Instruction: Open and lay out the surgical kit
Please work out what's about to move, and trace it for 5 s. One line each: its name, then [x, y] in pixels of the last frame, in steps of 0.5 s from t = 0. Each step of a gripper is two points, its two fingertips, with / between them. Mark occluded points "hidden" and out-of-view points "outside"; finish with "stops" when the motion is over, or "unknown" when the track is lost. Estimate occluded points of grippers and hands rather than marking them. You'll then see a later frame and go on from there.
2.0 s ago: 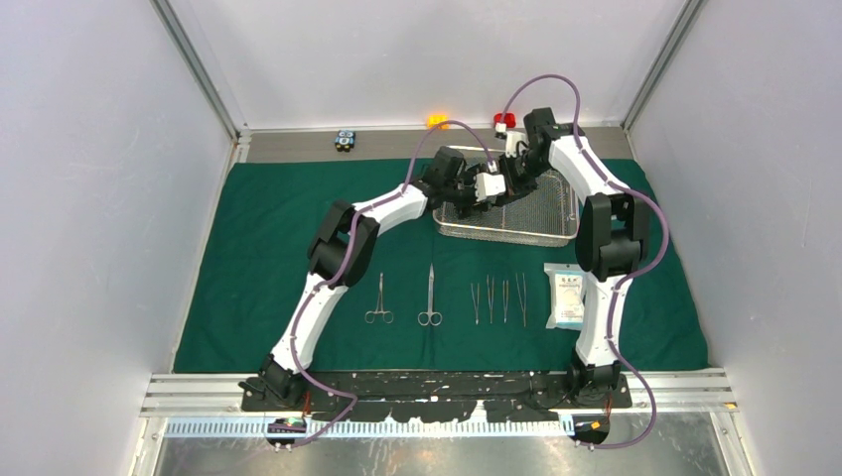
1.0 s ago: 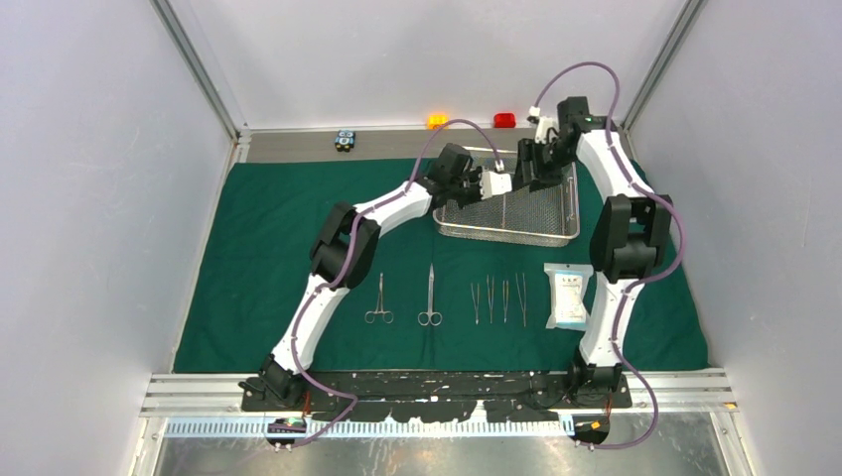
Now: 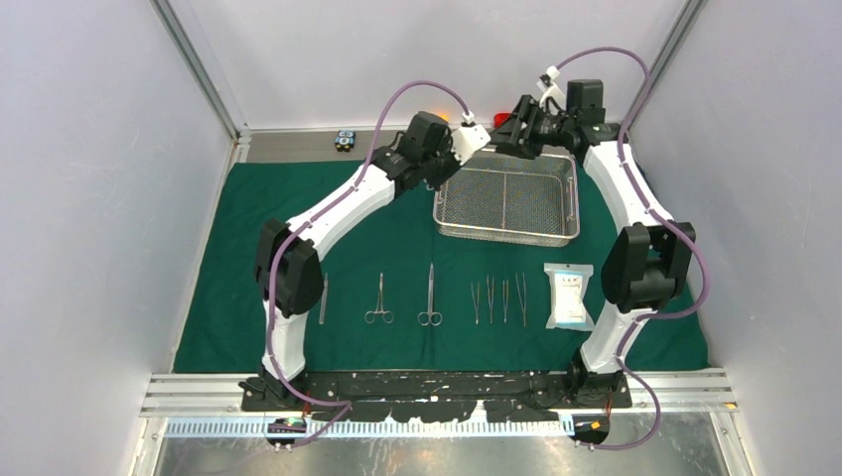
steel surgical scissors: [447, 172] [443, 183] [442, 183] [440, 183] [438, 190] [427, 220] [416, 249] [412, 277] [407, 289] stops
robot's left gripper: [449, 170]/[451, 172] [440, 187]/[441, 189] [438, 186]/[439, 188] [434, 186]/[435, 188] [432, 188]/[438, 197] [427, 190]/[442, 212] [366, 175]/[384, 192] [350, 172]/[370, 185] [351, 170]/[370, 184] stops
robot's right gripper: [485, 141]/[496, 149] [466, 148]/[476, 156] [455, 159]/[463, 167] [452, 164]/[453, 165] [453, 170]/[453, 170] [455, 176]/[455, 176] [420, 224]/[420, 224] [403, 263]/[403, 263] [399, 265]/[399, 265] [398, 266]/[398, 266] [400, 272]/[400, 272]

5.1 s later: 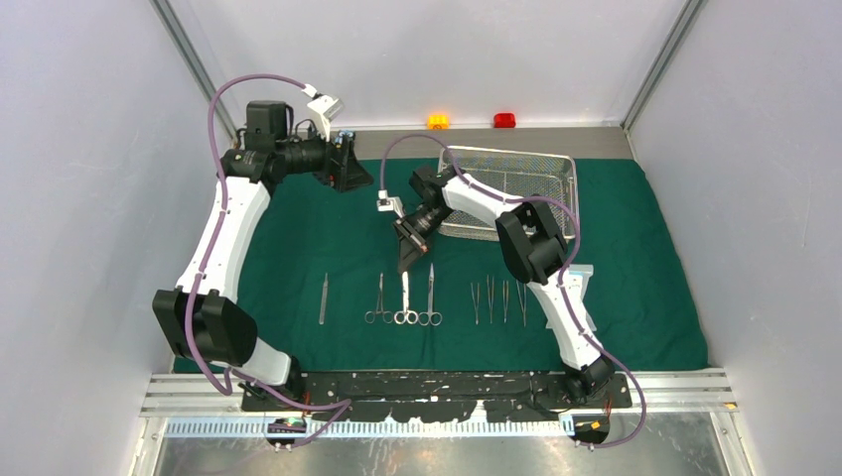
robot's left gripper: [354, 165]/[373, 178] [355, 165]/[374, 178] [356, 165]/[375, 178] [356, 164]/[376, 178] [357, 165]/[376, 178] [357, 165]/[376, 178] [358, 165]/[377, 179] [356, 163]/[376, 177] [319, 143]/[348, 148] [318, 134]/[345, 136] [334, 147]/[356, 145]
robot's right gripper: [400, 272]/[400, 272] [398, 272]/[398, 272] [398, 272]/[399, 271] [400, 272]/[401, 271] [401, 274]/[403, 272] [403, 274]/[405, 271] [403, 273]/[406, 269] [401, 268]/[405, 263] [416, 226]/[424, 220] [451, 175]/[462, 170] [462, 195]/[468, 193]

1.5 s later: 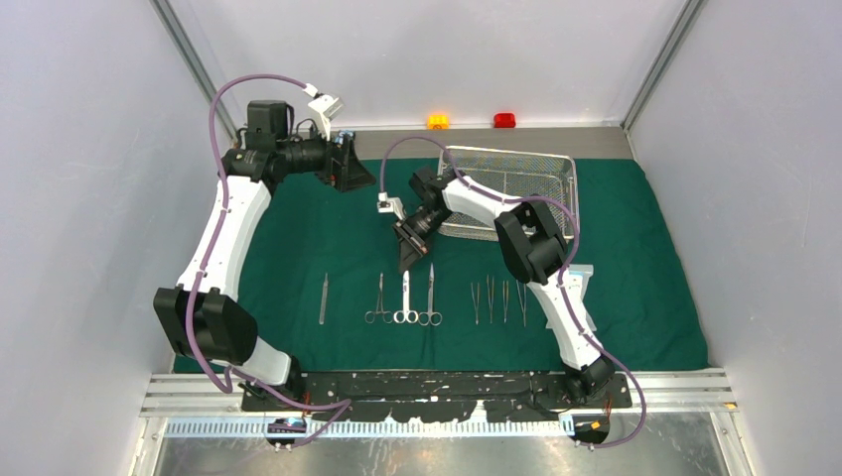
robot's left gripper: [356, 164]/[376, 178] [357, 165]/[376, 178] [357, 165]/[376, 178] [358, 165]/[377, 179] [356, 163]/[376, 177] [319, 143]/[348, 148] [319, 134]/[345, 136] [334, 147]/[356, 145] [341, 138]/[360, 134] [345, 138]/[365, 134] [348, 142]/[366, 138]
robot's right gripper: [400, 272]/[401, 271] [401, 274]/[403, 272] [403, 274]/[405, 271] [403, 273]/[406, 269] [401, 268]/[405, 263] [416, 226]/[424, 220] [451, 175]/[462, 170] [462, 195]/[468, 193] [441, 220]/[445, 217] [456, 222]/[462, 217] [506, 225]/[514, 215]

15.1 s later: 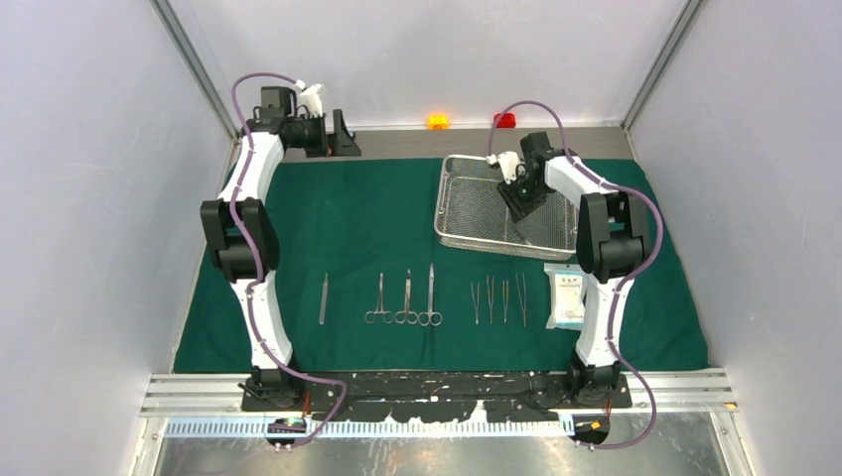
slim metal scalpel handle: [518, 231] [518, 229] [517, 226] [516, 224] [515, 221] [514, 218] [514, 216] [513, 213] [512, 211] stops
robot's right gripper: [514, 221]/[522, 215] [515, 223]/[523, 217] [511, 226]/[521, 219] [509, 234]/[518, 226] [511, 235]/[515, 230] [511, 227]/[512, 226] [506, 212]/[506, 212] [502, 202]/[503, 201] [501, 198]/[503, 197] [500, 194]/[503, 193] [501, 191]/[501, 190]

